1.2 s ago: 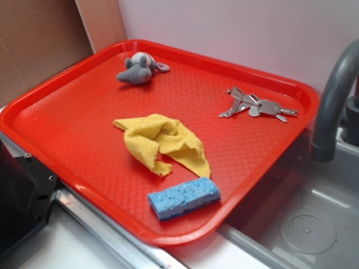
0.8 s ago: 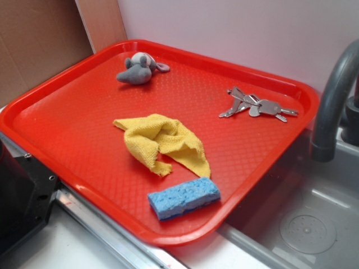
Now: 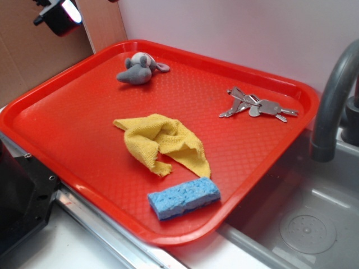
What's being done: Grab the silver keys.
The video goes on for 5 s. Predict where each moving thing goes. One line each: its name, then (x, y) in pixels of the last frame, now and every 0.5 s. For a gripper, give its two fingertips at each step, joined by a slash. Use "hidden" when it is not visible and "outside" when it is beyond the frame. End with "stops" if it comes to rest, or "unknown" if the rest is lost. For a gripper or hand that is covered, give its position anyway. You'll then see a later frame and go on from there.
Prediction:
silver keys: (256, 105) (256, 105) (256, 105) (256, 105) (256, 105) (256, 105) (257, 105) (259, 107) (214, 104) (154, 81) (134, 52)
yellow cloth: (163, 142) (163, 142) (163, 142) (163, 142) (163, 142) (163, 142) (163, 142) (163, 142) (158, 141) (155, 139) (155, 138)
robot's right gripper: (87, 27)/outside (87, 27)/outside (130, 54)/(169, 31) (180, 72)/(220, 52) (205, 102)/(247, 84) (215, 109)/(256, 94) (223, 106)/(259, 95) (237, 105)/(252, 101) (204, 96)/(216, 95) (100, 25)/(111, 24) (102, 8)/(112, 9)

